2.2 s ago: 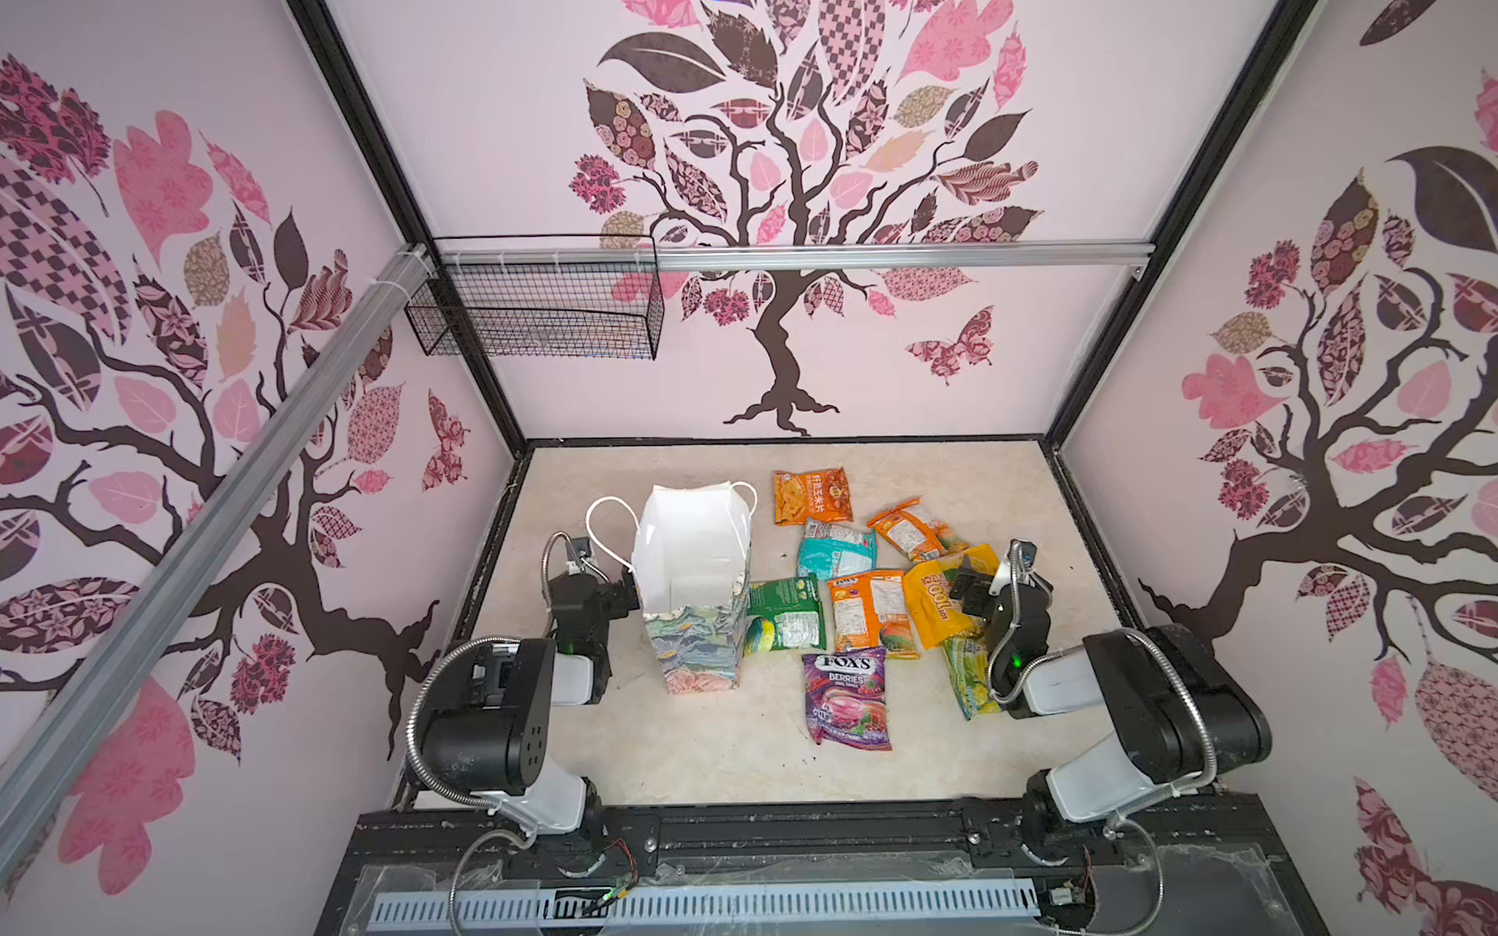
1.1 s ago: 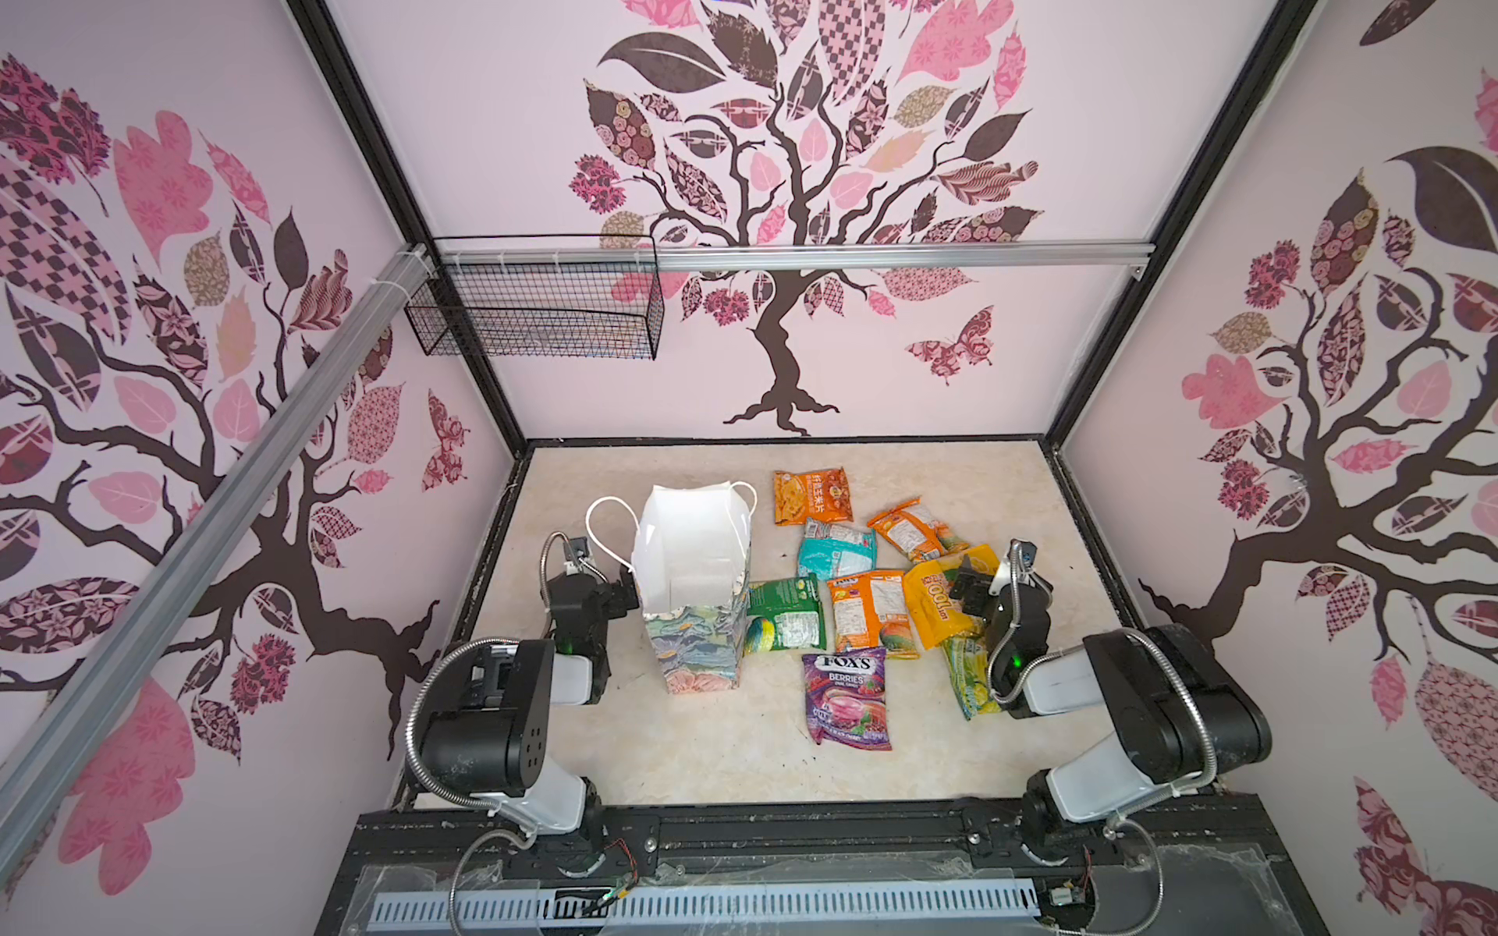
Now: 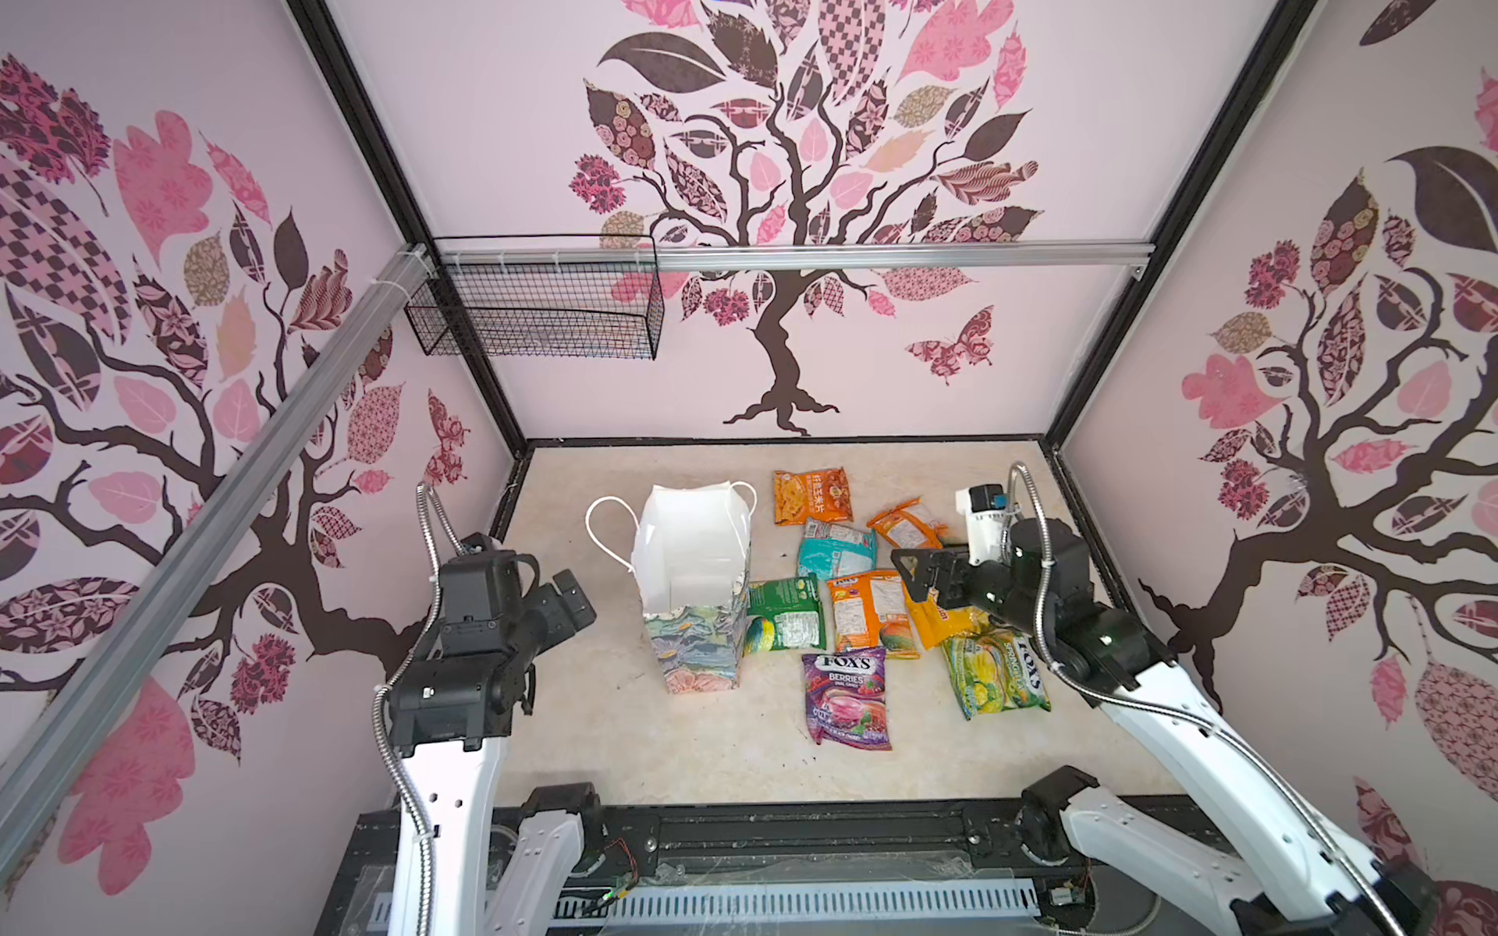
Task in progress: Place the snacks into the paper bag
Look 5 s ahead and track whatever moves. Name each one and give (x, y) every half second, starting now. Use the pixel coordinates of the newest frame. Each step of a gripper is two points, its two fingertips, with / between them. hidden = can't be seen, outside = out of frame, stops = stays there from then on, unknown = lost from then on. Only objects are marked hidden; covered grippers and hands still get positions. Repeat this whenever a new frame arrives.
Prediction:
left gripper: (566, 573)/(590, 615) (620, 588)/(622, 627) (646, 572)/(639, 607) (643, 570)/(638, 605) (650, 565)/(642, 600) (657, 568)/(647, 603) stops
right gripper: (894, 555)/(908, 594) (910, 628)/(914, 661) (910, 649)/(903, 679) (896, 651)/(889, 683) (883, 647)/(875, 681) (879, 646)/(869, 675) (874, 647)/(867, 669) (876, 652)/(873, 668) (878, 655)/(878, 667) (878, 655)/(878, 667) (881, 638)/(883, 650)

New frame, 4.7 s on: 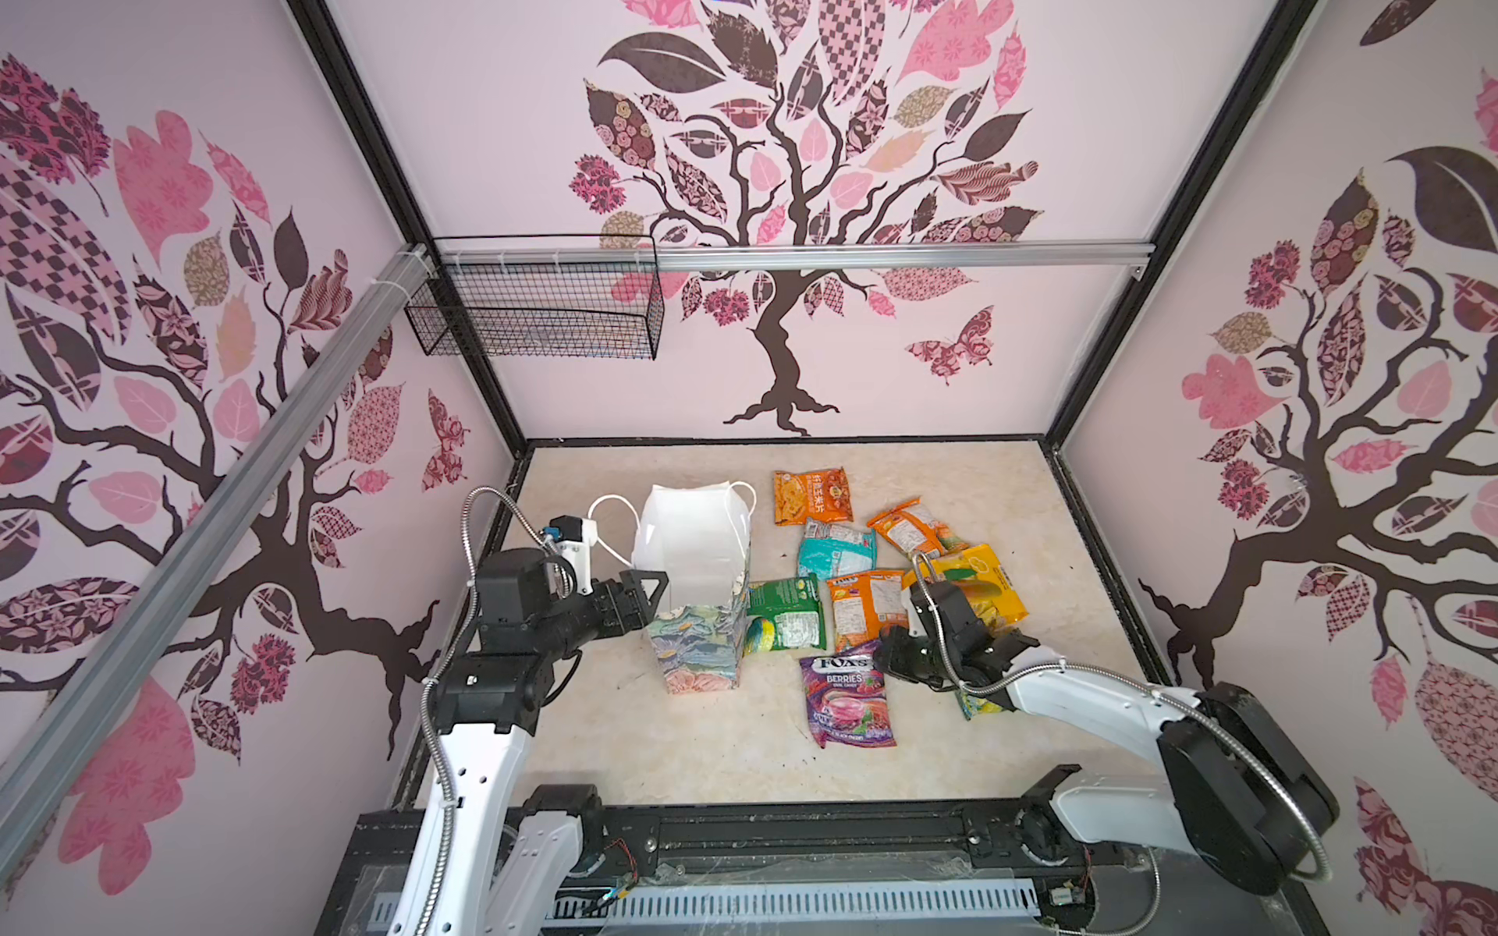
purple Fox's candy packet: (850, 697) (861, 674) (885, 627) (879, 578) (870, 512) (843, 452) (763, 424) (701, 436) (687, 456) (674, 477) (677, 504)
right gripper: (880, 651)/(880, 662) (882, 627)/(885, 639) (882, 597)/(885, 608) (884, 543)/(887, 555) (878, 478)/(880, 491) (852, 419)/(854, 433) (774, 390)/(776, 404) (716, 400)/(718, 413) (697, 424)/(700, 437) (678, 449)/(683, 460) (674, 481)/(683, 488)

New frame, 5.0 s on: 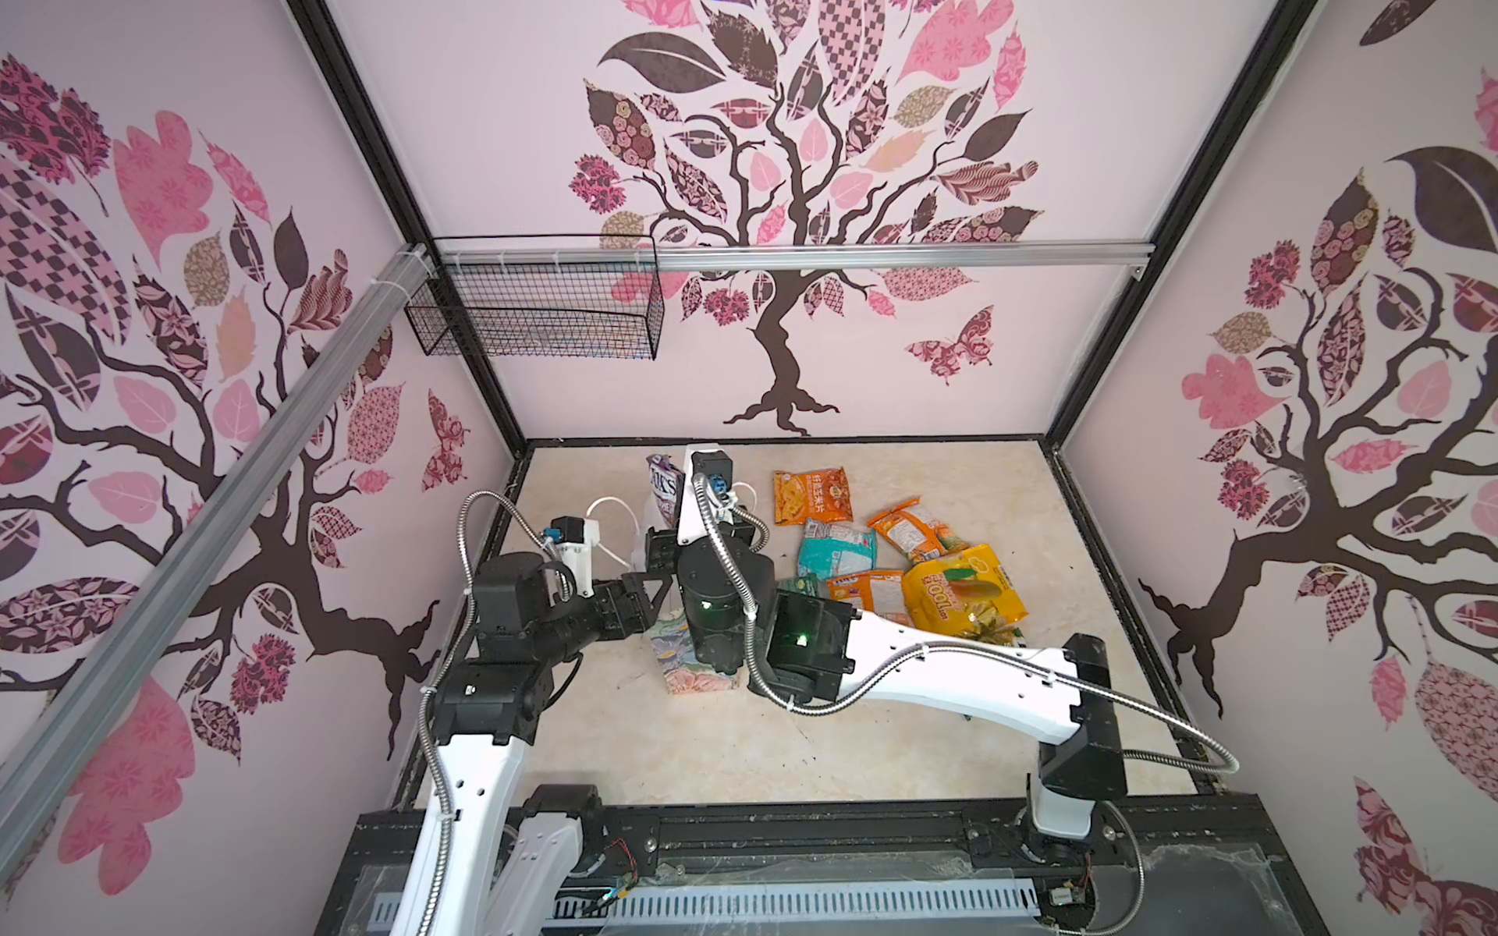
purple Fox's candy packet: (676, 503) (679, 517) (680, 530) (681, 543) (683, 562) (682, 585) (680, 594) stops
right gripper: (674, 480)/(683, 487) (674, 494)/(683, 501) (675, 508)/(684, 514) (676, 521)/(686, 526) (673, 541)/(693, 544) (666, 555)/(708, 555) (724, 557)/(762, 550) (814, 596)/(845, 587) (898, 640)/(923, 629) (929, 641)/(951, 624) (935, 646)/(960, 629)

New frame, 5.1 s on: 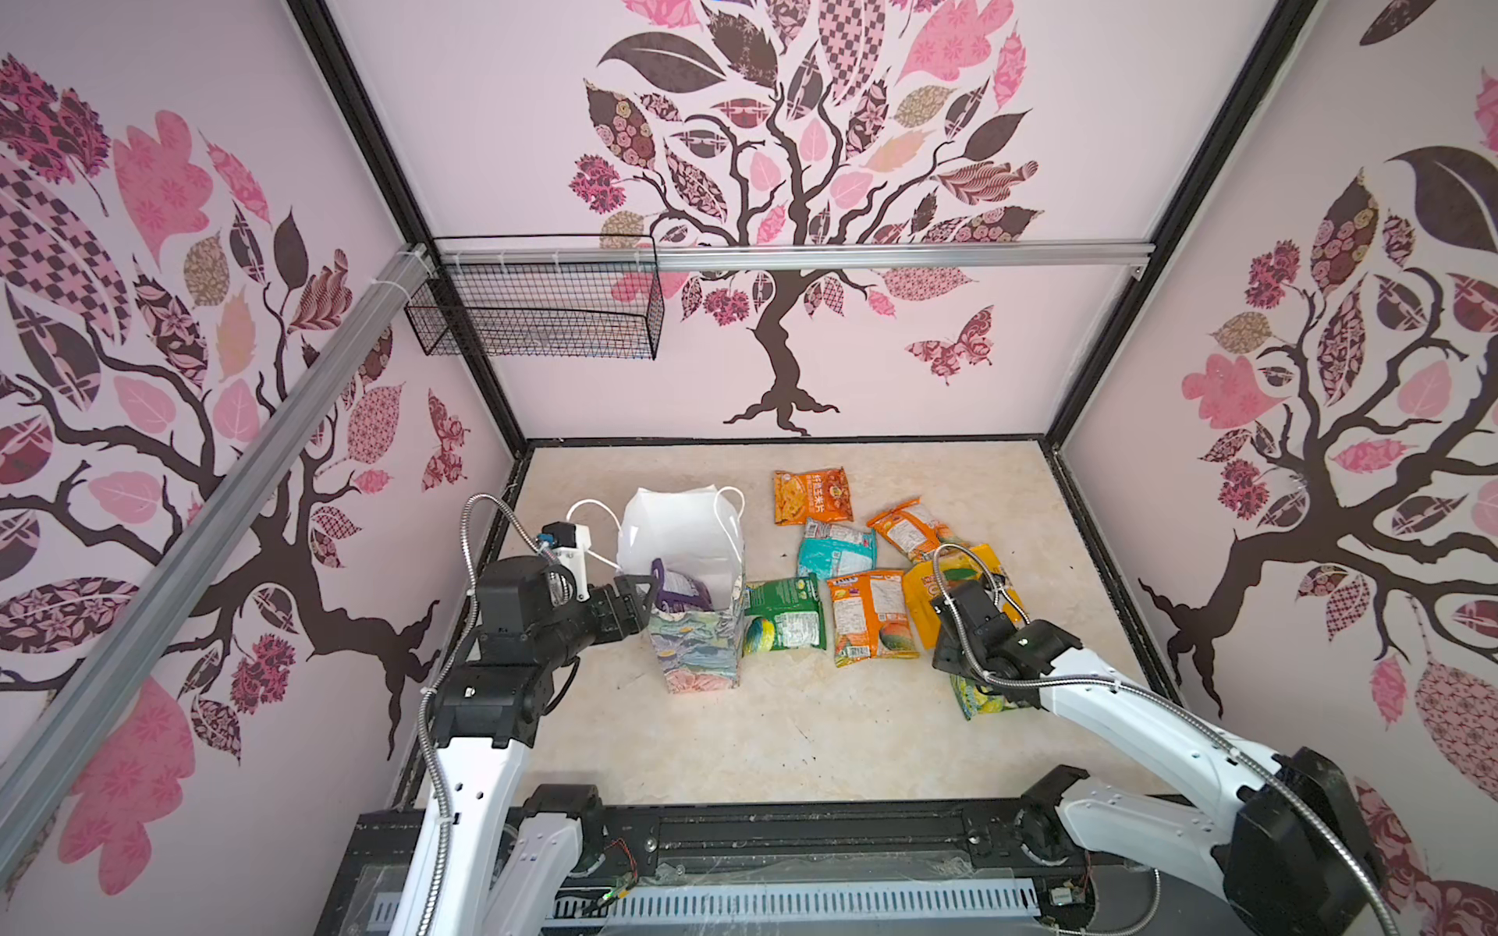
yellow-green Fox's candy packet: (995, 674) (993, 675) (991, 676) (967, 684) (922, 699) (905, 703) (904, 703) (894, 706) (887, 708) stops
right gripper: (939, 648)/(962, 632) (937, 651)/(957, 638) (935, 654)/(952, 643) (919, 654)/(932, 652) (893, 650)/(898, 666) (910, 660)/(909, 688) (928, 679)/(925, 709) (909, 690)/(906, 721) (904, 702)/(901, 732) (909, 714)/(905, 738) (909, 717)/(907, 730)

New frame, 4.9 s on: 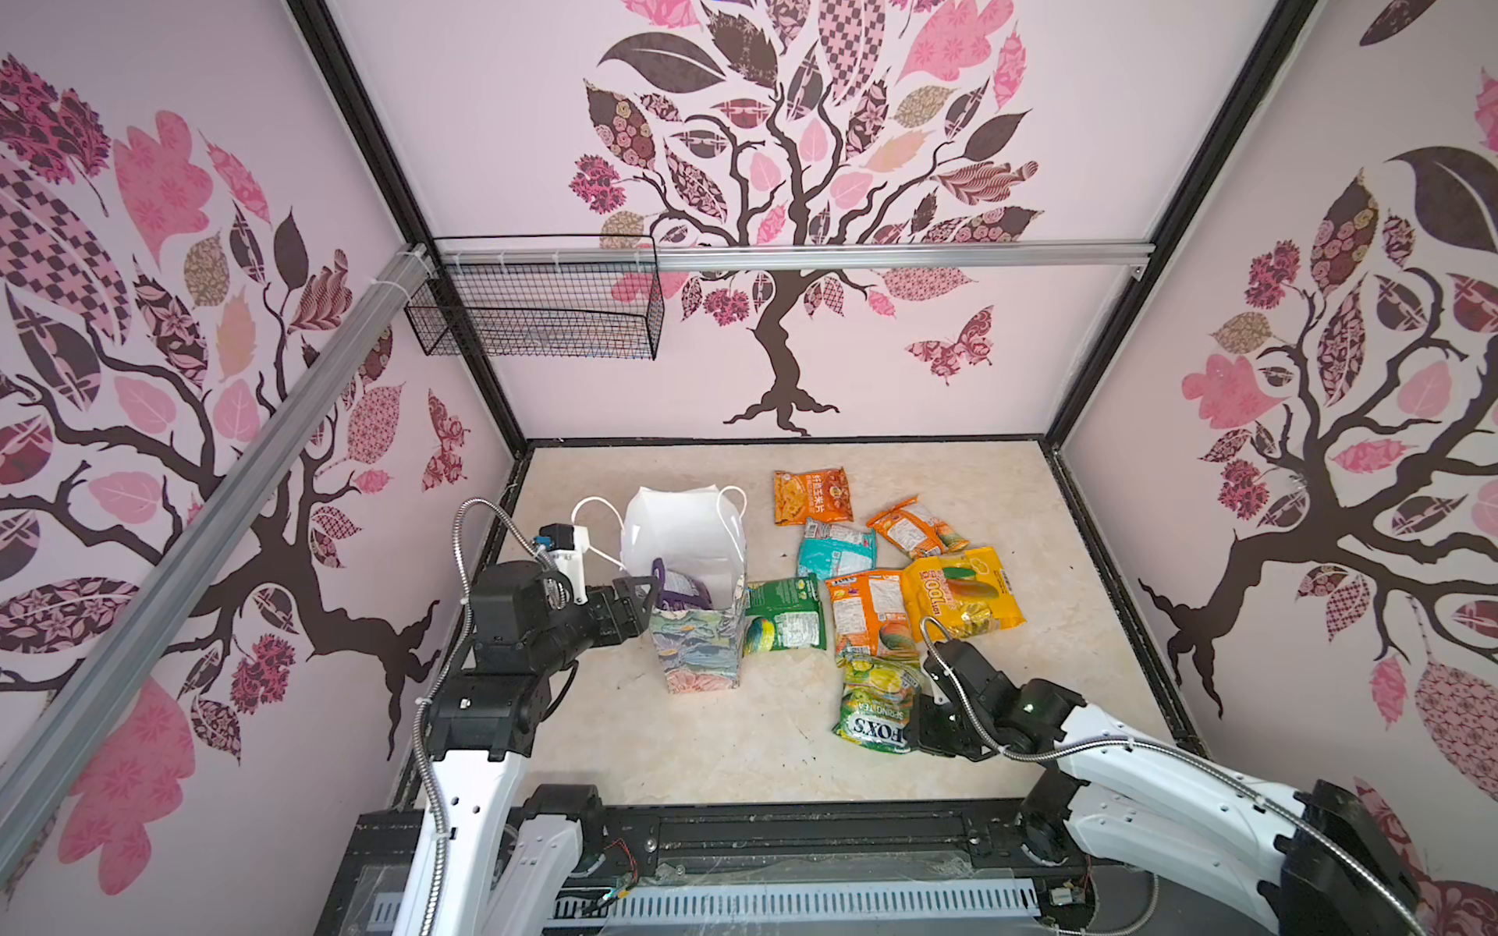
yellow-green Fox's candy packet: (880, 704) (875, 690) (900, 664) (878, 608) (853, 549) (821, 499) (749, 501) (677, 503) (661, 516) stops
right gripper: (910, 721)/(908, 735) (903, 707)/(903, 718) (912, 667)/(912, 681) (893, 605)/(895, 618) (872, 542)/(876, 554) (844, 487)/(849, 498) (767, 487)/(773, 498) (690, 487)/(697, 498) (672, 502)/(679, 513) stops

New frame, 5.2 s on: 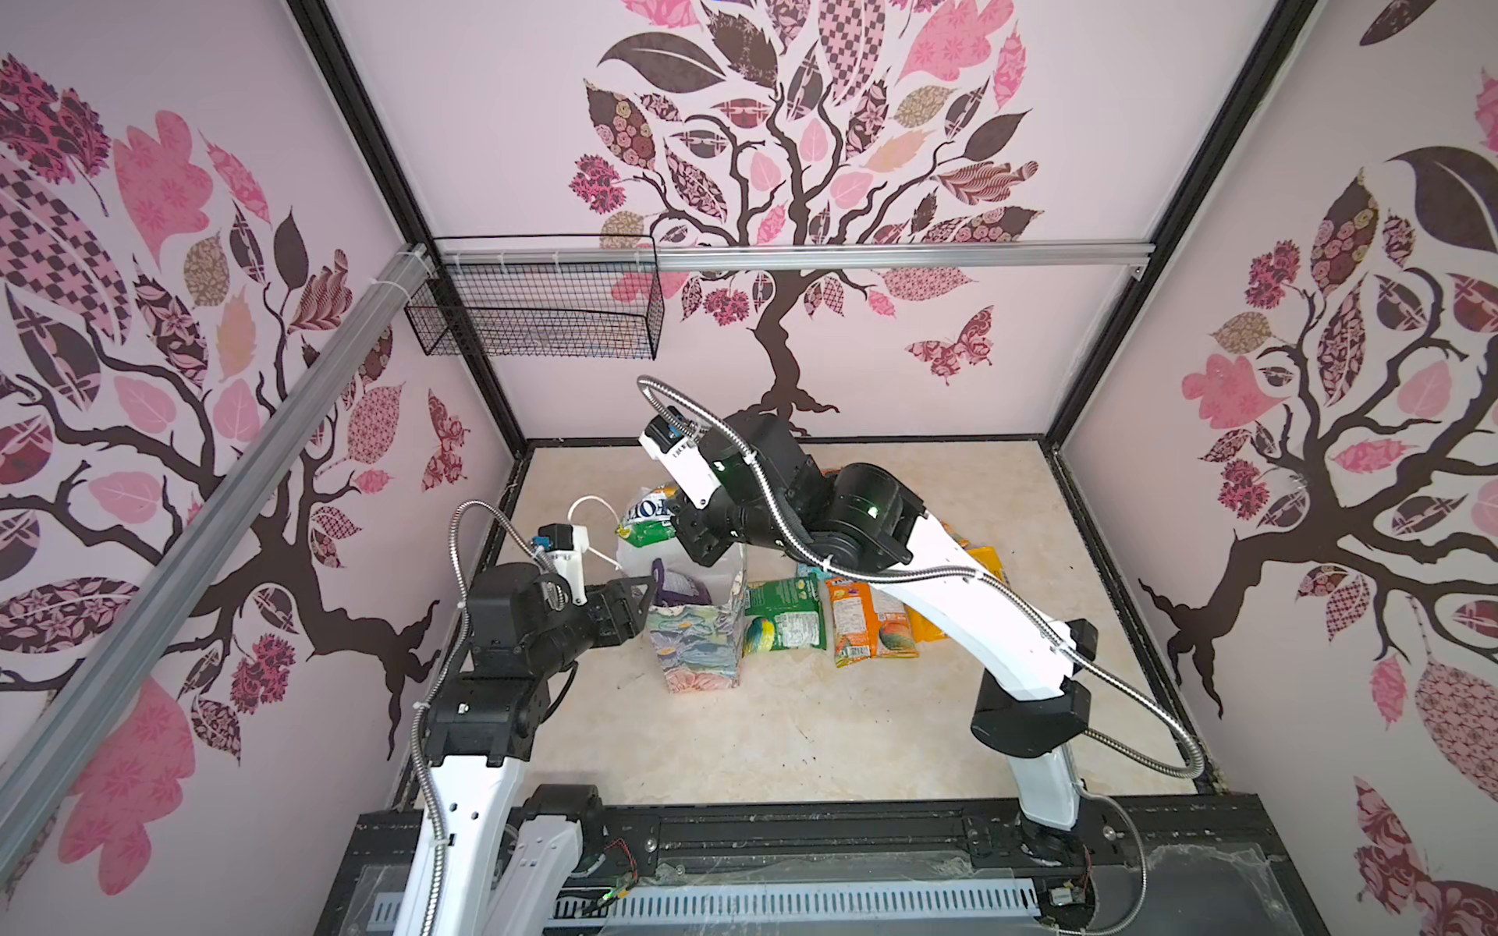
left gripper: (651, 578)/(646, 604) (653, 578)/(646, 604) (652, 578)/(646, 604) (651, 578)/(646, 604) (651, 578)/(646, 604) (651, 578)/(646, 604) (651, 578)/(646, 604) (651, 578)/(646, 604) (651, 578)/(645, 604) (631, 560)/(630, 591) (599, 529)/(608, 569)
right gripper: (669, 508)/(676, 519) (683, 529)/(690, 541) (687, 556)/(694, 568) (689, 581)/(696, 592) (680, 593)/(689, 604) (672, 606)/(681, 615) (665, 606)/(679, 618) (657, 597)/(682, 615) (668, 570)/(693, 598) (703, 553)/(726, 591) (735, 557)/(761, 597)

